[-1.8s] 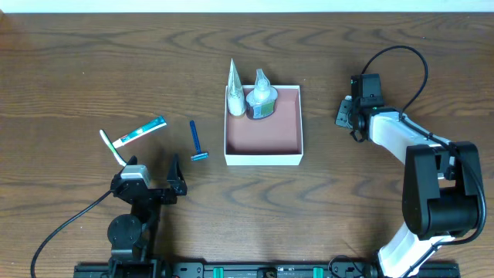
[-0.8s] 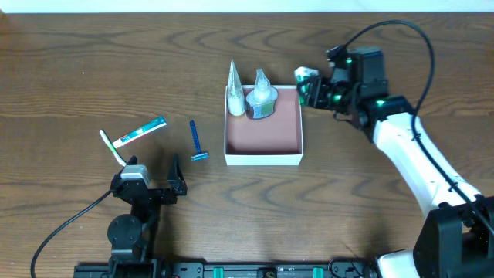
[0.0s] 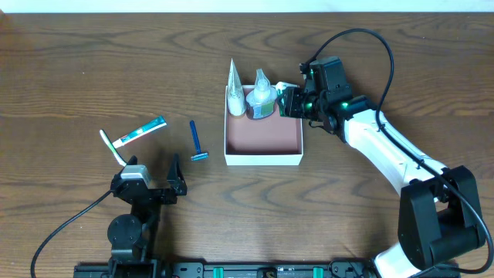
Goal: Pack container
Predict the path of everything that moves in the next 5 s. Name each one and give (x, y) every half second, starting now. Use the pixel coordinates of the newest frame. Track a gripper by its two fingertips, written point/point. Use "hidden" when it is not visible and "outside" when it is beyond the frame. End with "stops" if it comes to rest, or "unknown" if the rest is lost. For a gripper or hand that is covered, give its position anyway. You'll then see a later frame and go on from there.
small green and white soap box: (286, 99) (268, 123) (258, 139) stops
robot's left gripper: (136, 156)/(176, 155) (136, 156)/(176, 155) (136, 156)/(176, 155) (136, 156)/(176, 155) (136, 156)/(176, 155) (136, 156)/(176, 155) (139, 162)/(176, 158) (143, 134)/(181, 129) (170, 137)/(202, 135) (169, 135)/(201, 136) (178, 134)/(196, 135)
robot's right gripper: (279, 100)/(296, 103) (276, 96)/(298, 100) (275, 100)/(296, 103) (299, 99)/(327, 103) (403, 97)/(438, 122) (419, 107)/(453, 135) stops

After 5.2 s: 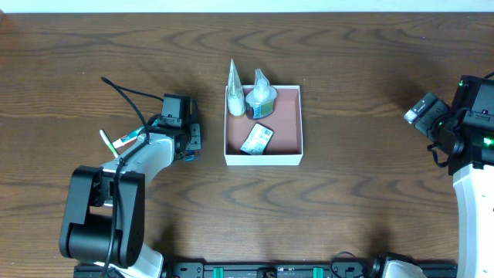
blue razor: (189, 142) (184, 143) (180, 137) (234, 127) (280, 122) (288, 117) hidden (283, 130) stops
robot's left gripper: (180, 135)/(192, 135) (185, 136)/(186, 136) (183, 123)/(184, 123) (246, 122)/(247, 123) (286, 113)/(287, 113) (288, 109)/(293, 111) (278, 109)/(299, 114) (195, 117)/(222, 118) (103, 125)/(141, 110) (122, 123)/(158, 132) (131, 129)/(156, 139)

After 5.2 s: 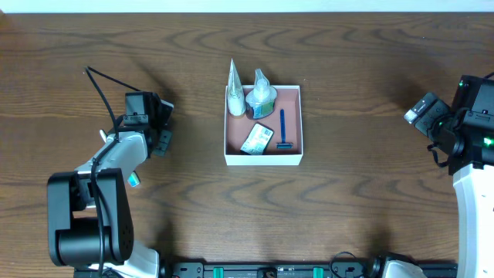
teal and white toothpaste tube: hidden hidden hidden hidden hidden hidden (217, 91) (257, 105) (277, 113) (286, 122) (290, 125)
robot's left gripper: (148, 134)/(156, 137) (146, 129)/(162, 136) (138, 120)/(154, 130) (135, 130)/(137, 131) (139, 127)/(140, 127) (176, 113)/(177, 113) (216, 90)/(217, 90) (260, 112)/(261, 112) (280, 114)/(281, 114) (283, 112)/(288, 113) (282, 113)/(293, 116)

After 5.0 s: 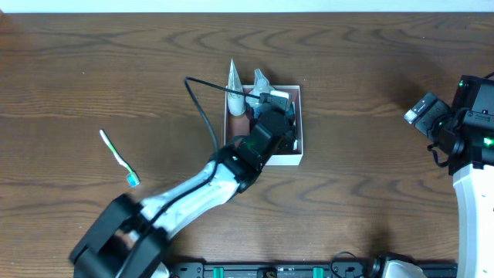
green and white toothbrush: (120, 158) (120, 158) (120, 158) (120, 158) (120, 158) (120, 158) (125, 153) (140, 137) (163, 116) (231, 112) (283, 115)
robot's left gripper: (282, 113)/(293, 116) (190, 112)/(212, 113) (111, 140)/(129, 126) (109, 156)/(124, 141) (109, 148)/(122, 133) (103, 148)/(114, 136) (106, 135)/(107, 134) (125, 124)/(125, 123) (145, 80)/(146, 79) (238, 70)/(239, 70) (301, 77)/(302, 78)

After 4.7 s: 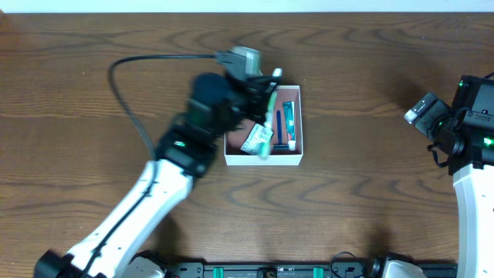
blue razor: (280, 131) (280, 131) (280, 131) (280, 131) (280, 131) (276, 136) (273, 138) stops
teal and white toothpaste tube: (290, 125) (290, 125) (290, 125) (290, 125) (290, 125) (287, 131) (285, 134) stops
green and white toothbrush: (270, 114) (291, 115) (281, 120) (279, 122) hidden hidden hidden hidden hidden (250, 137) (250, 137)
robot's left gripper: (277, 77)/(278, 77) (292, 80)/(293, 81) (280, 83)/(281, 83) (288, 90)/(289, 90) (289, 107)/(290, 108) (282, 122)/(283, 123) (278, 119)/(280, 136) (288, 100)/(293, 126) (249, 116)/(266, 139) (162, 105)/(195, 107) (162, 128)/(193, 128)

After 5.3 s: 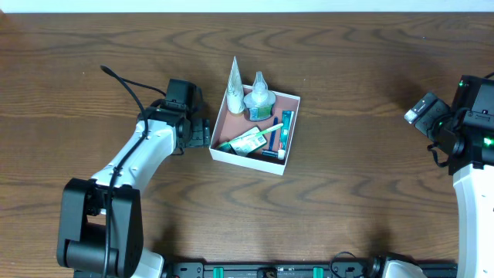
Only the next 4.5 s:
small green and white soap box: (249, 141) (255, 141) (260, 141) stops
blue razor: (272, 138) (277, 135) (282, 131) stops
teal and white toothpaste tube: (285, 134) (288, 129) (291, 125) stops
green and white toothbrush: (250, 137) (256, 136) (261, 136) stops
white box with pink interior: (255, 128) (261, 127) (266, 126) stops
robot's left gripper: (172, 136)/(203, 135) (198, 139)/(228, 139) (189, 134)/(220, 133) (172, 111)/(213, 113) (126, 161)/(175, 164) (103, 167)/(148, 158) (127, 151)/(166, 148) (133, 158)/(171, 154) stops

